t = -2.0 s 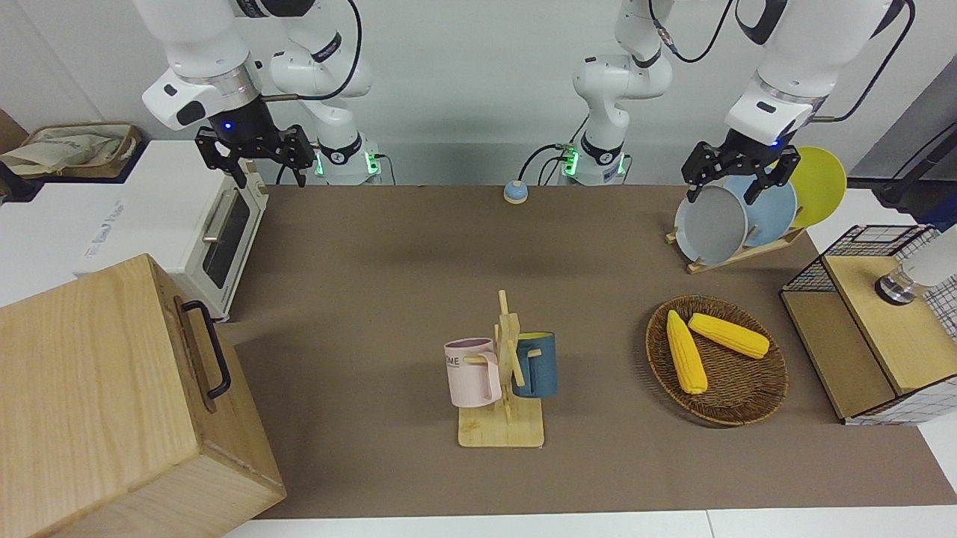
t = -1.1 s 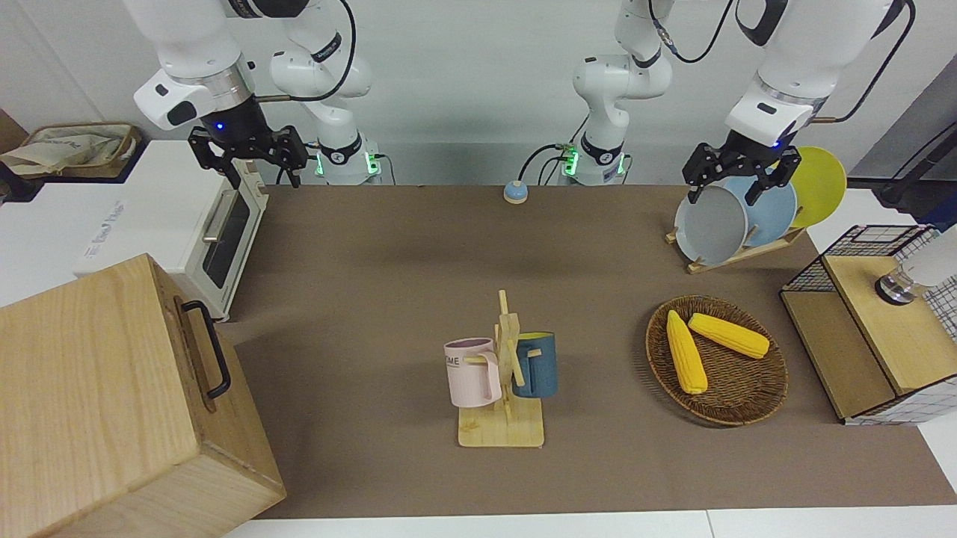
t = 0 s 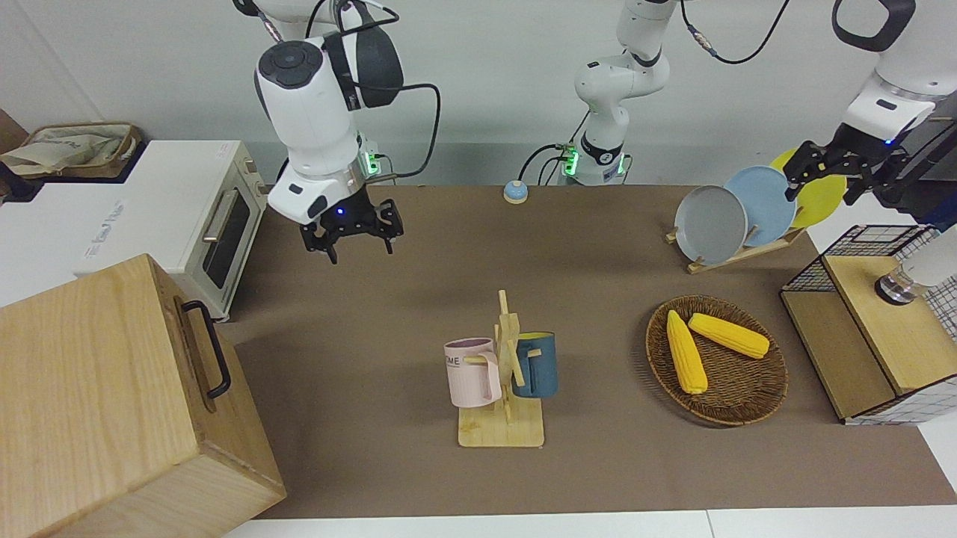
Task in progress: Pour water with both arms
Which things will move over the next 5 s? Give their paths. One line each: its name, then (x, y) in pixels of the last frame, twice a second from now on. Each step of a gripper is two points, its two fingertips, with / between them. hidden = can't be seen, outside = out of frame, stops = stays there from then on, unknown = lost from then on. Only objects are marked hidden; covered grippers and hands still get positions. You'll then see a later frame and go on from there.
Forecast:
pink mug: (473, 372) (473, 372) (473, 372) (473, 372) (473, 372) (472, 374) (471, 378) (470, 381) (443, 378) (401, 371) (373, 359)
left gripper: (333, 263)/(390, 253) (353, 287)/(408, 275) (408, 341)/(461, 324) (418, 358)/(471, 338) (420, 370)/(475, 348) (426, 377)/(471, 355) (436, 378)/(456, 362) (441, 377)/(448, 367) (411, 374)/(417, 366) (370, 367)/(376, 359) (342, 355)/(348, 347)
right gripper: (790, 199)/(849, 203) (818, 197)/(879, 203) (877, 201)/(934, 210) (893, 219)/(947, 228) (903, 239)/(954, 248) (907, 259)/(956, 268) (908, 269)/(952, 277) (908, 270)/(948, 278) (914, 278)/(950, 278) (924, 272)/(955, 272) (934, 254)/(956, 254)

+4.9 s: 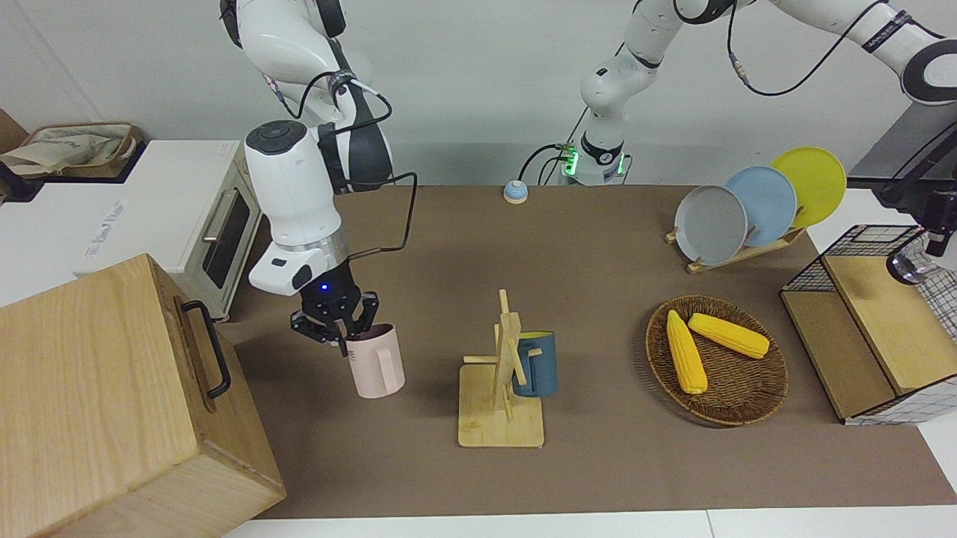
pink mug: (375, 362) (368, 350) (407, 303) (507, 266) (541, 267) (558, 277) (573, 285) stops
white bottle with clear base: (930, 251) (930, 246) (898, 212) (788, 201) (756, 201) (746, 202) (736, 203) (728, 204) (719, 205) (701, 204) (668, 202)
left gripper: (344, 357)/(350, 350) (338, 348)/(344, 341) (384, 298)/(391, 292) (489, 258)/(496, 254) (525, 258)/(533, 254) (543, 267)/(550, 263) (556, 274)/(566, 270) (542, 268)/(573, 264) (496, 248)/(542, 247) (411, 218)/(463, 222) (343, 208)/(398, 211)
right gripper: (933, 256)/(956, 256) (937, 248)/(956, 248) (872, 222)/(912, 221) (760, 213)/(801, 209) (730, 213)/(769, 208) (720, 213)/(759, 209) (711, 214)/(750, 209) (703, 215)/(742, 210) (694, 215)/(733, 211) (676, 214)/(715, 210) (645, 209)/(683, 208)

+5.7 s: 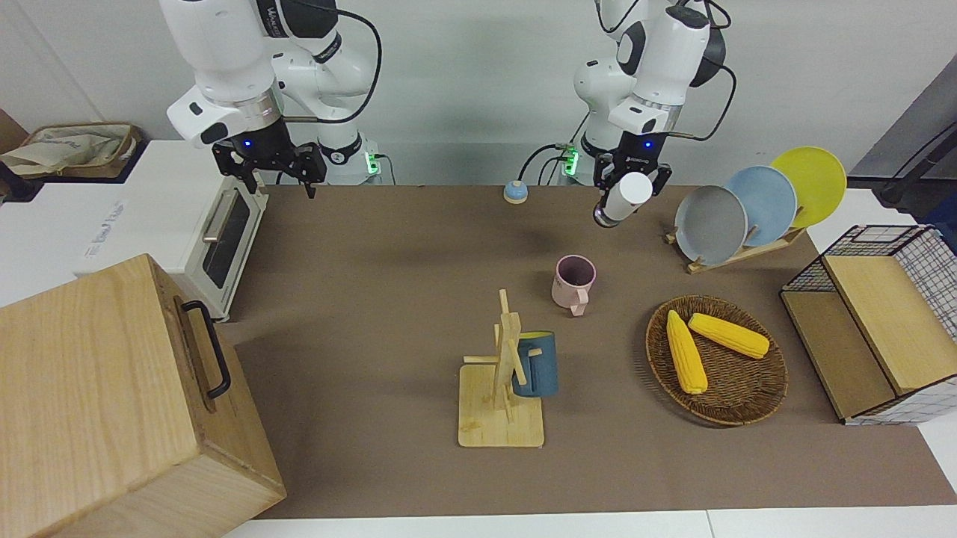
white bottle with clear base: (624, 199) (603, 202) (579, 223) (587, 226) (587, 228) stops
right gripper: (604, 203)/(640, 205) (585, 205)/(620, 208) (562, 223)/(598, 226) stops

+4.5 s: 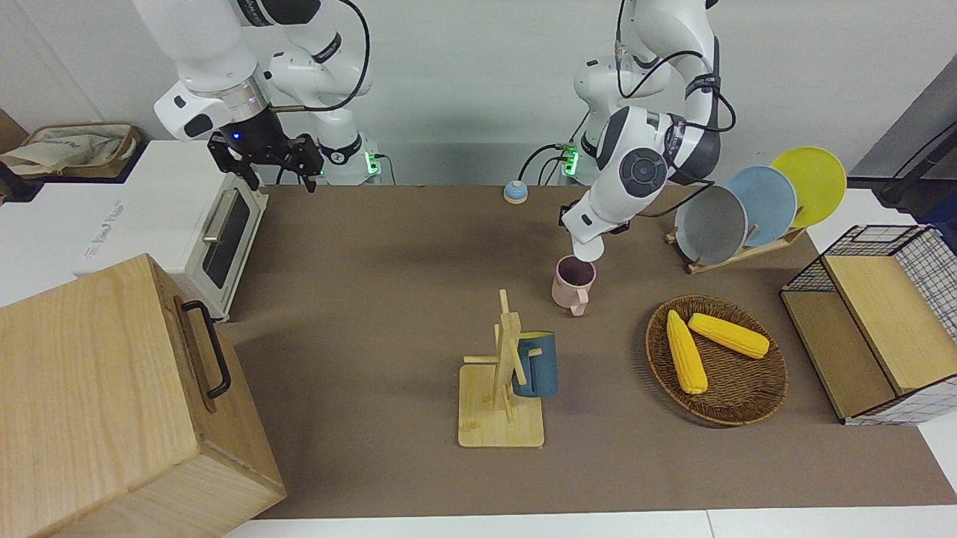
white bottle with clear base: (586, 239) (589, 235) (588, 235) (586, 235) (584, 235) (583, 239) (583, 242) (585, 236) (585, 229) (605, 221) (676, 224)
right gripper: (568, 229)/(604, 232) (569, 225)/(605, 228) (569, 224)/(604, 227) (568, 223)/(603, 227) (567, 223)/(601, 228) (565, 225)/(600, 231) (565, 229)/(600, 235) (567, 227)/(603, 230) (567, 226)/(603, 227) (585, 223)/(622, 224) (652, 231)/(690, 231)

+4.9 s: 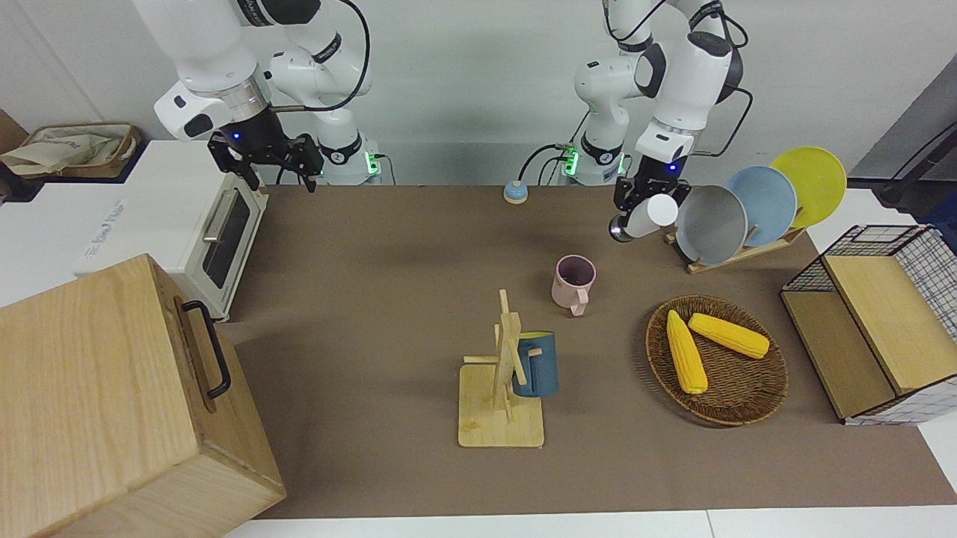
white bottle with clear base: (646, 217) (761, 243) (912, 275) (919, 281) (925, 287) stops
right gripper: (624, 223)/(661, 224) (733, 253)/(773, 250) (885, 285)/(929, 284) (900, 289)/(939, 288) (914, 292)/(949, 291) (925, 294)/(956, 294) (920, 295)/(956, 295) (912, 293)/(956, 295) (905, 275)/(956, 279) (892, 243)/(950, 249) (868, 227)/(926, 233)

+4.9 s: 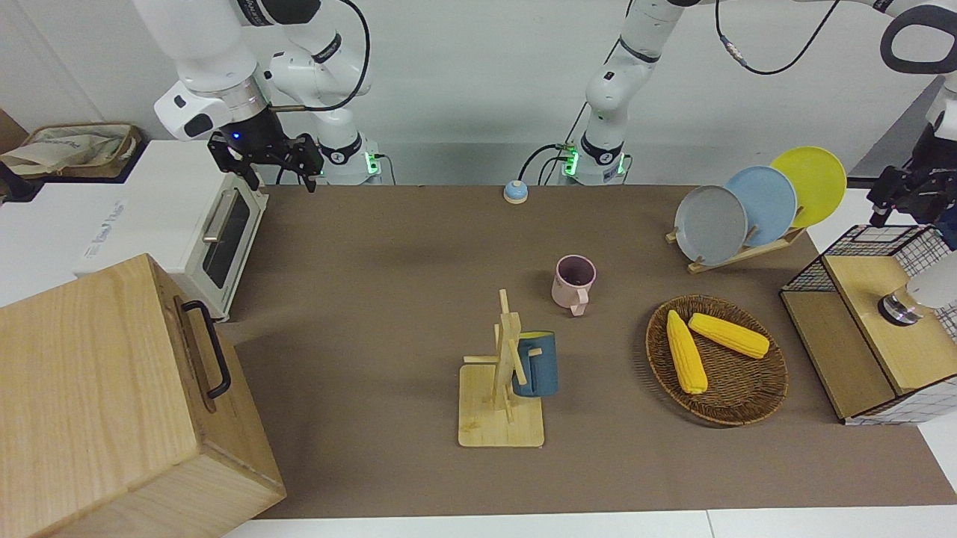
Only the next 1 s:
right gripper: (875, 227)/(933, 233) (826, 228)/(883, 231) (778, 230)/(833, 229)

